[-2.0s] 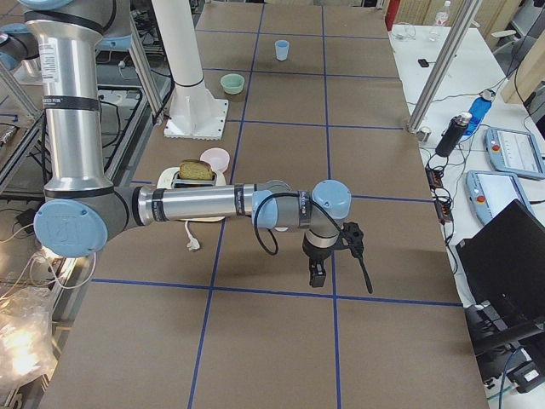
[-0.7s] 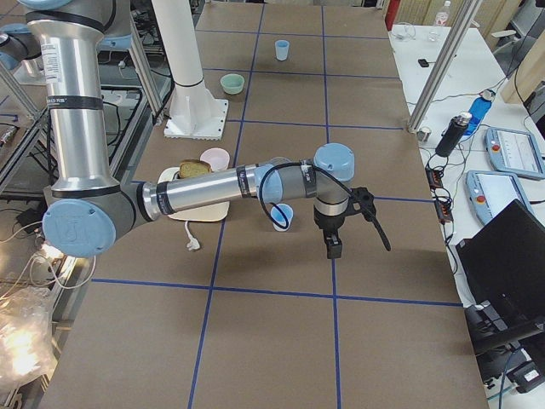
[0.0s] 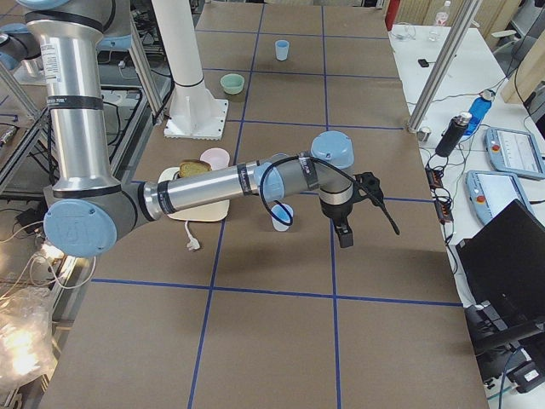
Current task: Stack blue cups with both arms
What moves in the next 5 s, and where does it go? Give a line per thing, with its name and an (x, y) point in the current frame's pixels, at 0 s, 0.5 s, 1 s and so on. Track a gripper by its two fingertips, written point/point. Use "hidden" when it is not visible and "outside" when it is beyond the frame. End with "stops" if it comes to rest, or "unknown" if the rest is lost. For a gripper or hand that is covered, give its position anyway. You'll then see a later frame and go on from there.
light blue cup: (282, 50) (282, 50) (282, 50) (283, 50) (286, 51) (288, 51) (297, 58) (310, 78) (301, 97) (294, 114) (292, 116)
robot's left gripper: outside (307, 9)/(302, 14) (295, 26)/(291, 32) (288, 37)/(284, 43) (284, 43)/(282, 46) (285, 42)/(285, 42) (300, 48)/(300, 49) (311, 74)/(311, 74) (300, 97)/(300, 98) (294, 106)/(294, 107) (292, 108)/(292, 108)
robot's right gripper: (334, 219)/(344, 245) (329, 223)/(339, 250) (326, 226)/(337, 252) (324, 228)/(334, 255) stops

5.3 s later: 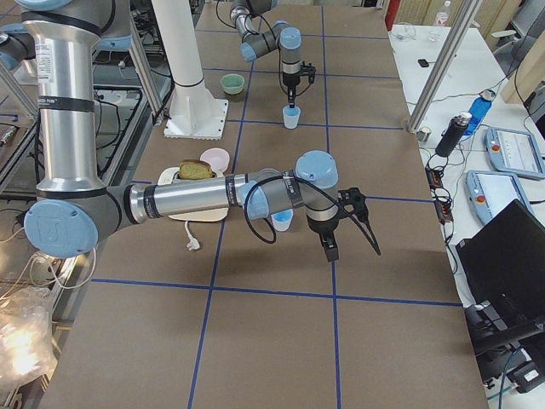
light blue cup: (282, 217) (282, 217) (282, 217) (282, 217) (282, 217) (282, 217) (282, 217) (282, 217) (282, 217) (286, 203) (299, 163)
robot's left gripper: (291, 108)/(291, 109) (294, 97)/(293, 105) (308, 61)/(304, 71) (325, 20)/(319, 30) outside outside outside outside outside outside outside
robot's right gripper: (322, 230)/(331, 257) (323, 229)/(332, 256) (327, 220)/(339, 246) (325, 209)/(336, 235) (319, 188)/(327, 212) (304, 193)/(311, 214) (289, 206)/(297, 226) (286, 212)/(293, 229) (286, 223)/(286, 224) (287, 218)/(288, 218) (309, 188)/(309, 189)

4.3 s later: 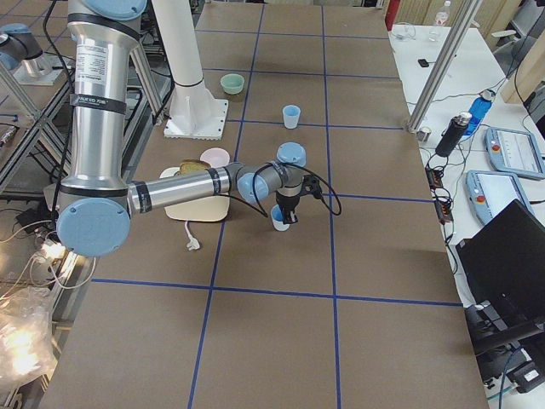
light blue cup: (282, 217) (294, 177) (306, 138) (313, 109) (304, 106) (295, 103) (291, 105) (290, 109) (290, 111) stops
robot's right gripper: (286, 222)/(286, 222) (299, 203)/(300, 204) (322, 153)/(322, 153) (314, 101)/(314, 102) (299, 92)/(299, 92) (294, 100)/(294, 100) (291, 105)/(291, 106) (291, 107)/(291, 109) (297, 99)/(297, 110) (321, 107)/(324, 120) (348, 145)/(357, 161)

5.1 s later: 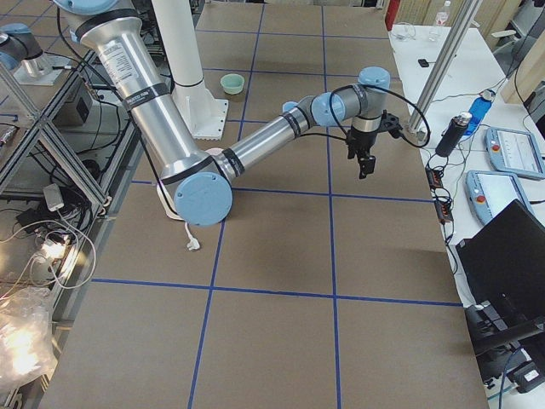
robot's right gripper: (350, 158)/(361, 176) (328, 217)/(337, 240) (313, 249)/(317, 275) (309, 263)/(310, 291) (307, 265)/(307, 294) stops

